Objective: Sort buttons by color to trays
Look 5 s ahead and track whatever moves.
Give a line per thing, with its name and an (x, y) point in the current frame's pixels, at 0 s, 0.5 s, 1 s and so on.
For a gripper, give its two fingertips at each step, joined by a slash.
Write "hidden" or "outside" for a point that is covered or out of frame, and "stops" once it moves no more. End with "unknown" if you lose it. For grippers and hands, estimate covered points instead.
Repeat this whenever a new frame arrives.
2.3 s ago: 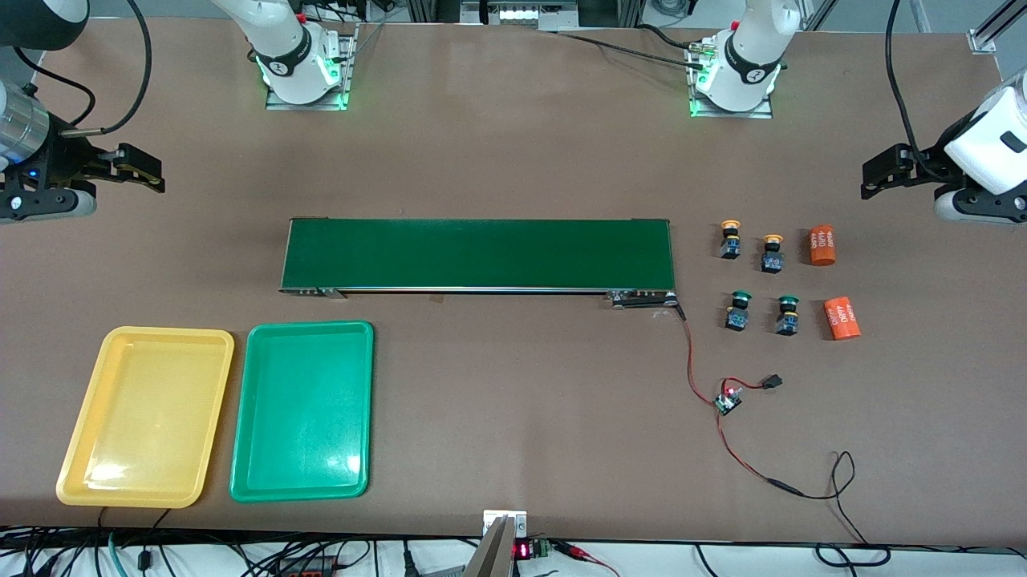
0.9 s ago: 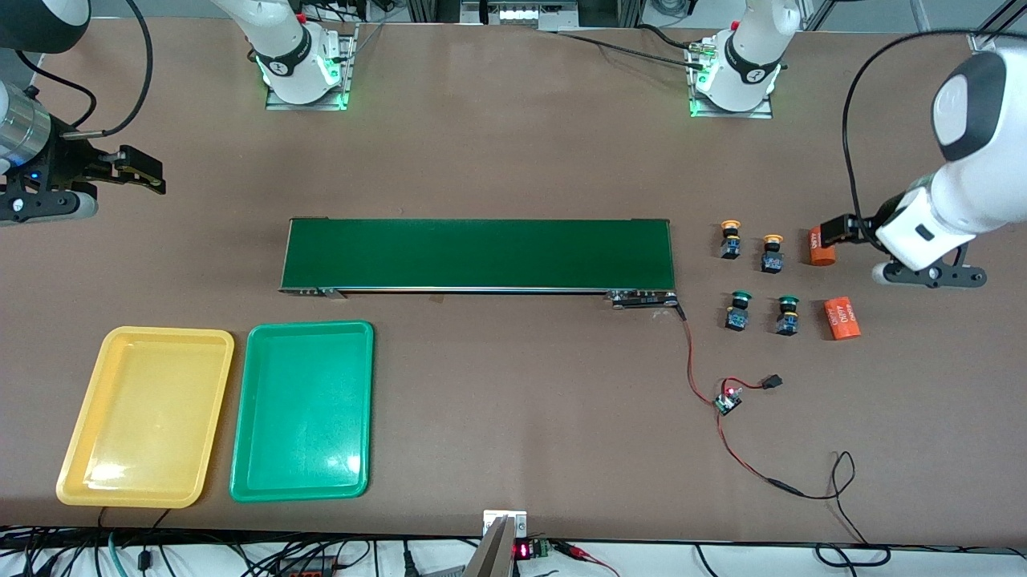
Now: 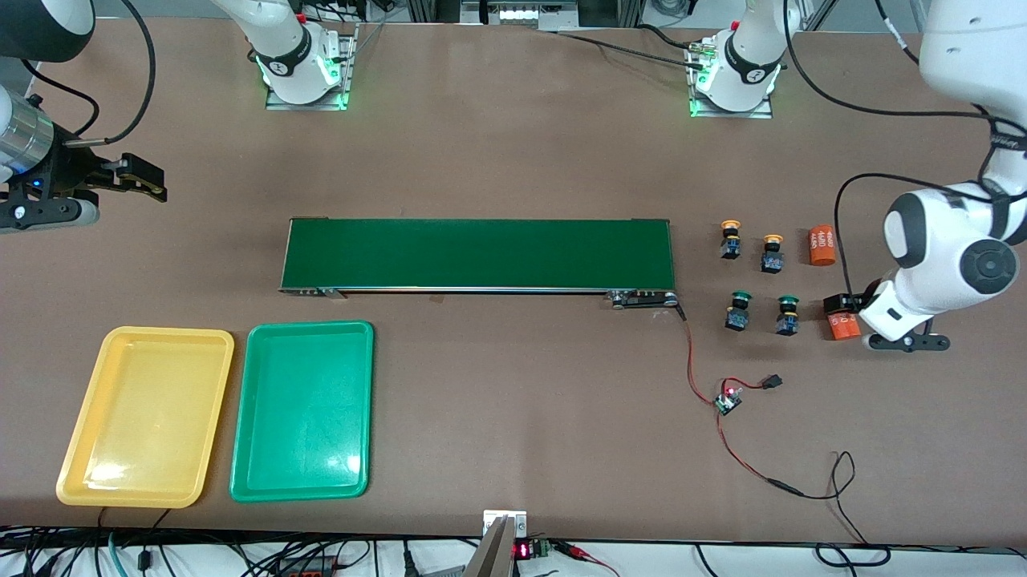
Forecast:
orange cylinder: (841, 317) (840, 316) (819, 303) (714, 274) (682, 265) (650, 257) (620, 250) (604, 248) (588, 247) (578, 248) (569, 248)
green push button: (738, 309) (738, 309) (738, 309) (738, 309) (738, 309) (738, 309) (738, 309) (738, 309) (738, 309) (738, 309) (722, 296)
robot's left gripper: (829, 310)/(875, 310) (823, 315)/(848, 315) (809, 298)/(833, 300) (700, 265)/(725, 270) (629, 248)/(652, 251) (622, 250)/(658, 253) (665, 269)/(712, 269) (730, 296)/(776, 302) (719, 318)/(760, 327) (723, 313)/(749, 320) (714, 297)/(732, 300)
robot's right gripper: (99, 202)/(162, 197) (99, 203)/(161, 197) (101, 205)/(163, 199) (106, 209)/(168, 204) (117, 216)/(177, 211) (123, 219)/(182, 213) (139, 221)/(195, 215) (169, 220)/(219, 214) (176, 218)/(224, 212) stops

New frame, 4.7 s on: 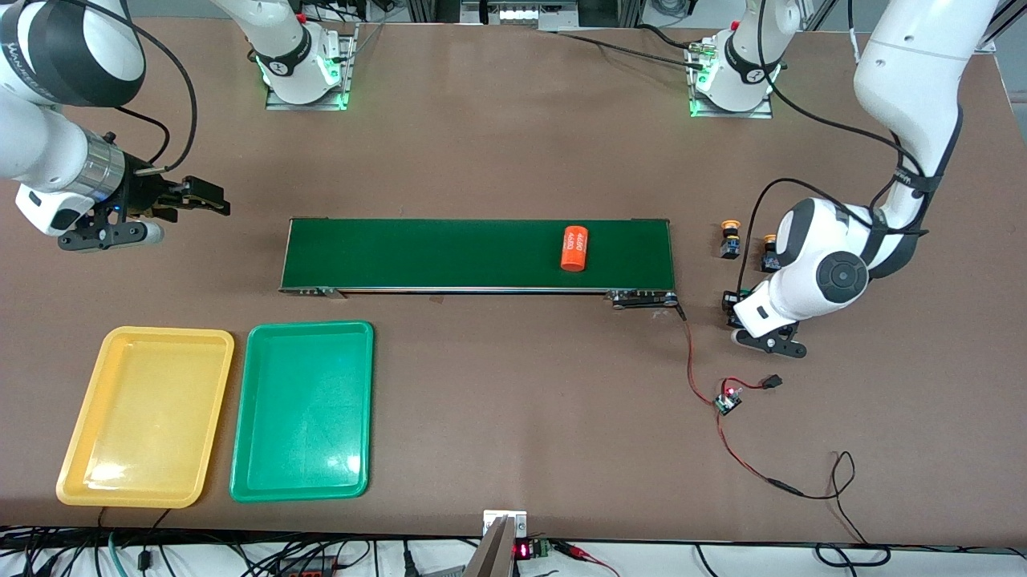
orange cylinder: (575, 248) (566, 248) (555, 248) (546, 248) (536, 248) (527, 248) (517, 248) (507, 248) (498, 248) (489, 248) (479, 248)
green push button: (738, 309) (702, 287) (650, 264) (632, 255) (627, 252) (617, 252) (607, 252) (598, 252) (589, 252) (579, 252) (569, 252)
green push button: hidden (786, 314) (786, 314) (786, 314) (786, 314) hidden hidden (775, 308) hidden hidden (634, 253)
robot's left gripper: (729, 311)/(747, 315) (679, 284)/(698, 286) (637, 258)/(655, 260) (624, 257)/(654, 260) (676, 294)/(720, 289) (763, 316)/(807, 322) (771, 315)/(811, 323) (780, 318)/(795, 321) (727, 285)/(742, 291) (658, 252)/(674, 255) (633, 253)/(648, 254)

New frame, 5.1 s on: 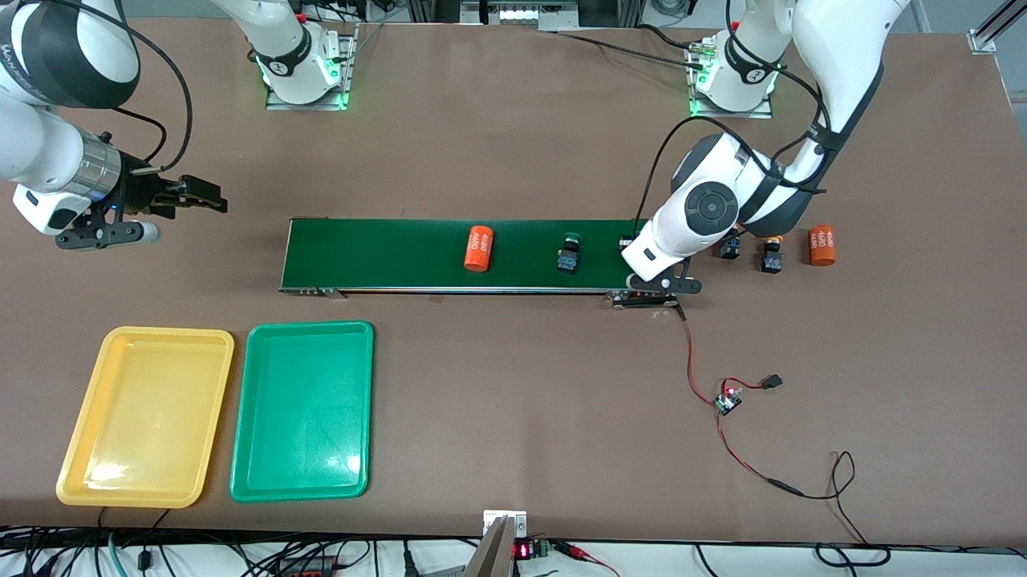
orange cylinder: (478, 248) (469, 248) (459, 248) (450, 248) (441, 248) (432, 248) (424, 248) (415, 248) (405, 247) (396, 247) (388, 247)
orange cylinder: (822, 245) (822, 245) (822, 245) (822, 245) (822, 245) (824, 245) (829, 245) (758, 248) (678, 254) (648, 256) (644, 256)
green push button: (568, 252) (559, 252) (549, 252) (540, 252) (531, 252) (522, 252) (514, 252) (505, 252) (495, 252) (486, 252) (478, 252)
green push button: (634, 253) (634, 252) (624, 252) (614, 252) (605, 252) (596, 252) (588, 252) (579, 252) (571, 252) (561, 252) (551, 252)
robot's left gripper: (632, 254)/(649, 255) (664, 257)/(711, 257) (802, 264)/(851, 267) (823, 241)/(866, 247) (810, 246)/(850, 253) (809, 245)/(830, 248) (821, 246)/(844, 252) (755, 246)/(774, 261) (667, 247)/(676, 269) (641, 252)/(645, 273) (638, 244)/(642, 276)
robot's right gripper: (175, 213)/(223, 208) (175, 213)/(223, 208) (175, 213)/(223, 208) (195, 211)/(242, 207) (213, 203)/(265, 200) (218, 205)/(270, 204) (247, 206)/(298, 207) (267, 208)/(318, 208) (268, 208)/(319, 209) (269, 210)/(319, 210) (273, 215)/(323, 216)

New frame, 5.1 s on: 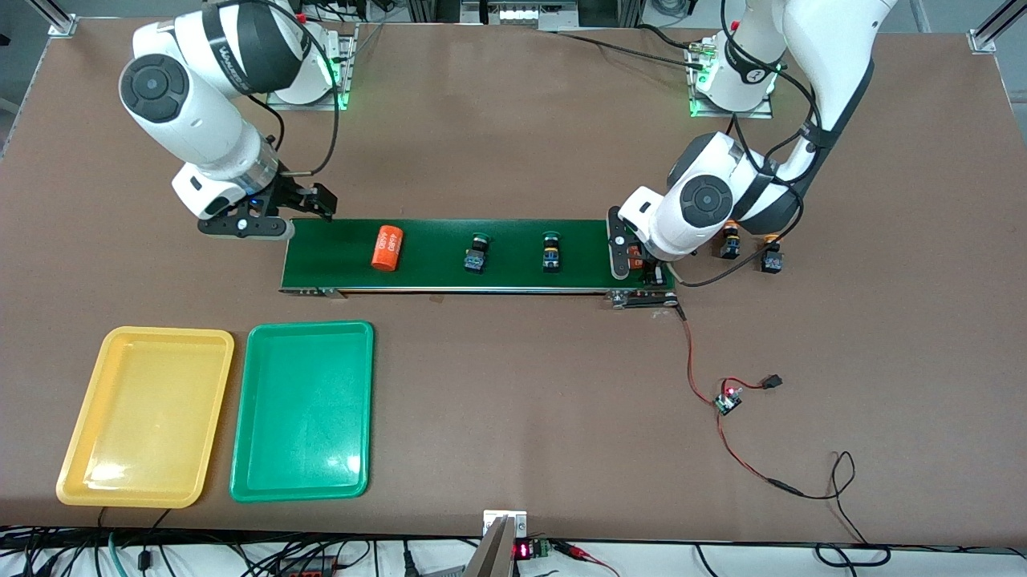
orange cylinder: (387, 247) (377, 247) (368, 248) (358, 248) hidden (335, 247) (331, 247) hidden hidden (329, 252) (337, 252)
orange cylinder: (644, 256) (628, 255) (618, 255) (609, 255) (599, 255) (591, 255) (582, 255) (573, 255) (563, 254) (553, 253) (544, 253)
green push button: (477, 252) (466, 252) (456, 252) (447, 252) (437, 252) (429, 252) (422, 251) (403, 258) (358, 287) (298, 330) (285, 365)
green push button: (550, 252) (541, 252) (532, 252) (522, 252) (513, 252) (503, 252) (495, 252) (486, 252) (476, 252) (466, 252) (458, 252)
yellow push button: (730, 239) hidden hidden (730, 239) (730, 239) (730, 239) (731, 241) (713, 243) (676, 245) (637, 246) (621, 247)
robot's left gripper: (638, 242)/(642, 277) (670, 246)/(680, 290) (738, 256)/(766, 301) (751, 246)/(795, 273) (715, 242)/(758, 251) (711, 240)/(751, 247) (719, 245)/(738, 248) (721, 254)/(737, 256) (668, 255)/(683, 256) (632, 256)/(647, 257) (613, 259)/(646, 260)
robot's right gripper: (277, 216)/(327, 218) (306, 218)/(353, 222) (344, 221)/(390, 228) (362, 232)/(407, 239) (380, 248)/(424, 255) (397, 244)/(439, 251) (400, 246)/(435, 252) (402, 256)/(420, 258) (337, 290)/(358, 292) (284, 321)/(304, 322) (275, 368)/(294, 367)

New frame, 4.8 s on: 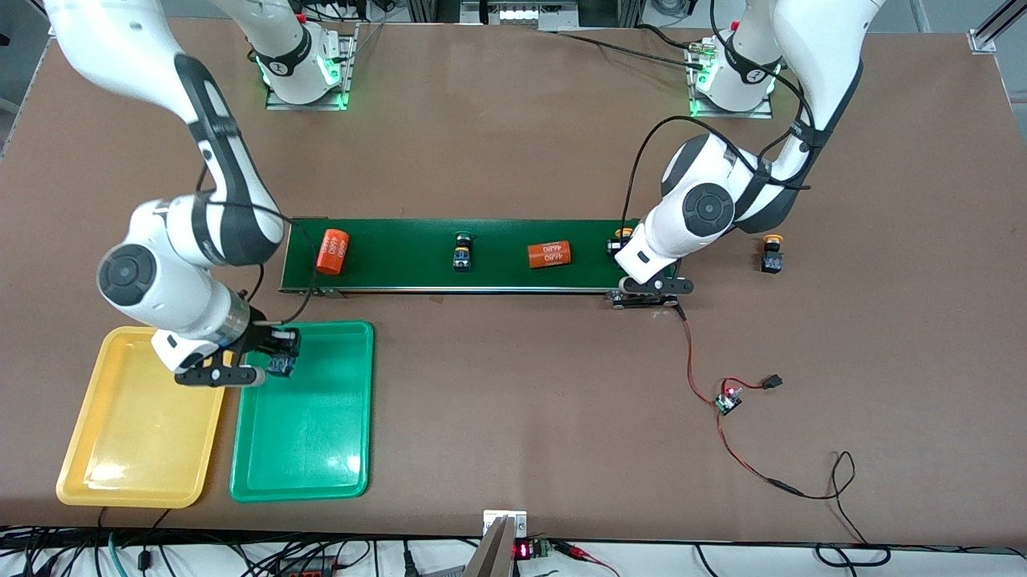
orange cylinder: (332, 252) (342, 253) (354, 256) (364, 258) (369, 260) (371, 263) (371, 263) (368, 263) (360, 264) (347, 264) (334, 264)
orange cylinder: (549, 253) (539, 253) (530, 253) (519, 253) (510, 253) (499, 253) (490, 253) (481, 253) (472, 253) (462, 253) (453, 253)
green push button: (281, 356) (290, 375) stops
green push button: (462, 252) (453, 252) (443, 252) (433, 252) (423, 252) (413, 252) (407, 252) (404, 253) (397, 258) (351, 289) (311, 337)
yellow push button: (626, 247) (616, 247) (606, 247) (596, 247) (587, 247) (576, 247) (567, 247) (558, 247) (549, 247) (539, 247) (530, 247)
yellow push button: (772, 253) (772, 253) hidden (772, 253) (772, 253) (772, 253) (760, 253) (717, 252) (669, 250) (640, 248) (634, 248)
robot's left gripper: (617, 256)/(636, 257) (630, 252)/(675, 251) (717, 265)/(764, 263) (766, 267)/(811, 271) (757, 266)/(797, 274) (753, 260)/(784, 267) (759, 262)/(776, 266) (715, 268)/(734, 273) (653, 260)/(671, 263) (633, 257)/(651, 260) (641, 260)/(686, 265)
robot's right gripper: (274, 352)/(294, 352) (280, 372)/(299, 372) (265, 373)/(308, 372) (270, 342)/(315, 347) (334, 285)/(379, 293) (372, 255)/(415, 264) (380, 256)/(422, 263) (384, 257)/(424, 264) (390, 264)/(406, 266) (348, 296)/(365, 296) (297, 361)/(313, 360)

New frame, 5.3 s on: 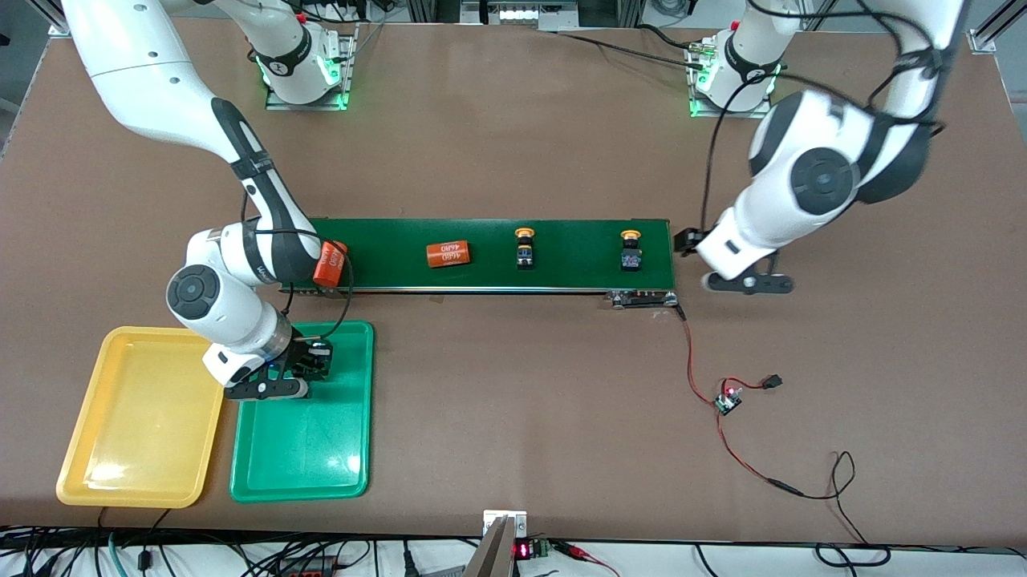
orange cylinder: (329, 264) (320, 264) (310, 264) (300, 263) (290, 264) (275, 265) (241, 268) (184, 268) (140, 268) (105, 269) (87, 269)
orange cylinder: (448, 253) (437, 253) (429, 253) (418, 253) (409, 253) (400, 253) (395, 253) hidden (370, 255) (361, 255) (356, 255)
yellow push button: (525, 247) (514, 247) (504, 247) (495, 247) (485, 247) (475, 247) (466, 247) (457, 247) (449, 247) (443, 247) (440, 247)
yellow push button: (631, 248) (620, 248) (612, 248) (601, 248) (592, 248) (583, 248) (573, 248) (562, 248) (553, 248) (545, 248) (541, 248)
robot's left gripper: (685, 251)/(734, 253) (786, 208)/(845, 213) (839, 218)/(903, 219) (843, 207)/(907, 208) stops
robot's right gripper: (308, 372)/(323, 371) (306, 374)/(331, 372) (293, 373)/(337, 370) (270, 323)/(318, 324) (313, 264)/(360, 269) (348, 253)/(394, 261) (376, 251)/(421, 259) (405, 247)/(448, 254) (421, 246)/(463, 251) (429, 250)/(456, 253) (416, 260)/(432, 261)

